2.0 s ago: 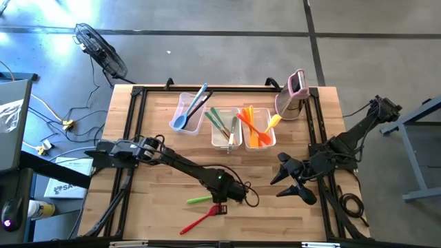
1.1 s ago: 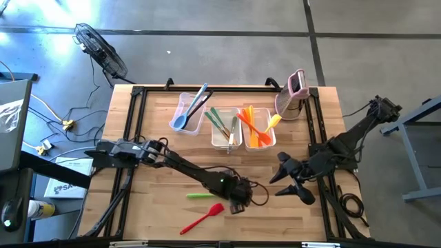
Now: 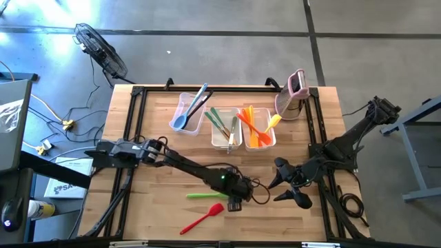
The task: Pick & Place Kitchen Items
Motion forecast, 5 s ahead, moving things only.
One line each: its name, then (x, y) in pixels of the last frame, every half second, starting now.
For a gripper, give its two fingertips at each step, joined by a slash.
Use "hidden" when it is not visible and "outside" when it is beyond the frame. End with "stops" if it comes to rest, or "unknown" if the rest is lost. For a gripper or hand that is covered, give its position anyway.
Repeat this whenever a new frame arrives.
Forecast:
green silicone spatula: (207, 196) (207, 196) (207, 196) (207, 196) (207, 196) (205, 198) (198, 196) hidden (206, 174) (236, 166) (264, 174)
robot's left gripper: (227, 190)/(227, 199) (225, 192)/(225, 202) (221, 194)/(221, 204) (217, 197)/(217, 207) (213, 198)/(212, 208) (210, 201)/(209, 205) (211, 193)/(211, 196) (207, 177)/(207, 177) (215, 173)/(215, 173) (239, 162)/(239, 162) (267, 173)/(267, 173)
robot's right gripper: (274, 200)/(269, 190) (274, 200)/(269, 190) (274, 200)/(269, 190) (275, 202)/(270, 191) (278, 205)/(272, 194) (279, 206)/(274, 196) (279, 206)/(274, 196) (280, 207)/(274, 196) (279, 206)/(273, 195) (271, 194)/(267, 182) (266, 188)/(263, 174)

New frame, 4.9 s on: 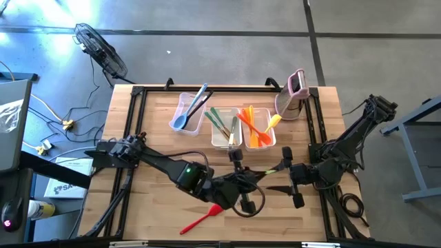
green silicone spatula: (263, 174) (267, 175) (271, 177) (273, 178) (277, 168) (276, 139) (266, 124) (257, 124) (254, 128) stops
orange silicone spatula: (255, 130) (255, 130) (255, 130) (255, 130) (255, 130) (255, 130) (255, 130) (253, 132) (252, 133) (250, 137) (249, 138)
yellow silicone spatula: (270, 127) (270, 127) (270, 127) (270, 127) (270, 127) (270, 127) hidden hidden hidden (260, 124) (260, 124)
robot's left gripper: (265, 171)/(265, 171) (273, 178)/(273, 178) (273, 178)/(273, 178) (269, 173)/(270, 178) (255, 158)/(257, 168) (223, 164)/(226, 173) (215, 166)/(217, 174) (207, 168)/(210, 176) (206, 168)/(209, 176) (206, 169)/(209, 176) (202, 171)/(205, 179)
robot's right gripper: (266, 188)/(263, 175) (266, 187)/(263, 174) (265, 181)/(265, 181) (265, 181)/(265, 181) (270, 173)/(270, 172) (275, 142)/(276, 141) (263, 121)/(263, 121) (254, 128)/(255, 128) (252, 131)/(253, 130) (253, 136)/(257, 130) (260, 119)/(267, 112)

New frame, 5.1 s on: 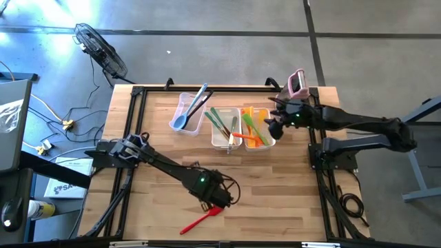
robot's left gripper: (201, 179)/(204, 187) (209, 201)/(214, 208) (211, 207)/(215, 215) (216, 205)/(221, 214) (213, 207)/(218, 215) (212, 209)/(217, 217) (212, 206)/(217, 214) (213, 208)/(218, 217) (211, 206)/(216, 214) (208, 207)/(210, 210) (208, 207)/(208, 207)
robot's right gripper: (263, 120)/(269, 113) (272, 134)/(277, 126) (275, 148)/(278, 139) (278, 152)/(281, 142) (280, 157)/(282, 147) stops

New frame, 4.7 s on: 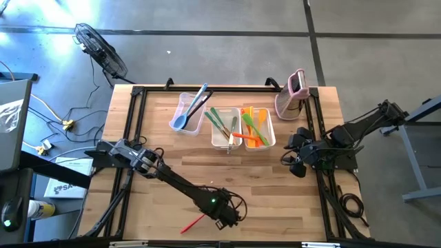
red silicone spatula: (203, 216) (206, 212) (209, 209) hidden (276, 194) (280, 189) (281, 189) (285, 183) (294, 152) (281, 141) (268, 130)
robot's left gripper: (208, 207)/(209, 208) (209, 206)/(209, 207) (228, 194)/(228, 195) (265, 194)/(265, 195) (288, 190)/(288, 191) (291, 186)/(292, 187) (291, 186)/(291, 189) (288, 182)/(291, 194) (273, 167)/(277, 179) (238, 166)/(244, 176) (235, 170)/(239, 178)
robot's right gripper: (281, 159)/(284, 149) (281, 160)/(284, 150) (284, 177)/(283, 166) (287, 190)/(283, 178) (280, 196)/(276, 183) (274, 196)/(271, 184) (273, 193)/(273, 192) (275, 189)/(275, 189) (294, 155)/(294, 155) (286, 136)/(286, 135) (261, 114)/(261, 114)

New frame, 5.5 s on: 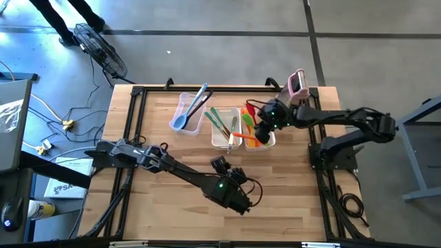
red silicone spatula: (255, 120) (251, 125) (250, 129) stops
robot's left gripper: (230, 164)/(235, 173) (221, 167)/(223, 177) (219, 173)/(219, 182) (221, 164)/(221, 173) (204, 135)/(204, 135) (188, 147)/(188, 147) (188, 163)/(188, 163) (183, 170)/(183, 170) (179, 172)/(179, 172) (173, 161)/(173, 161) (168, 152)/(168, 152)
robot's right gripper: (254, 126)/(254, 126) (256, 132)/(257, 131) (252, 132)/(255, 129) (276, 123)/(275, 122) (294, 134)/(294, 134) (283, 139)/(283, 139) (279, 136)/(279, 136) stops

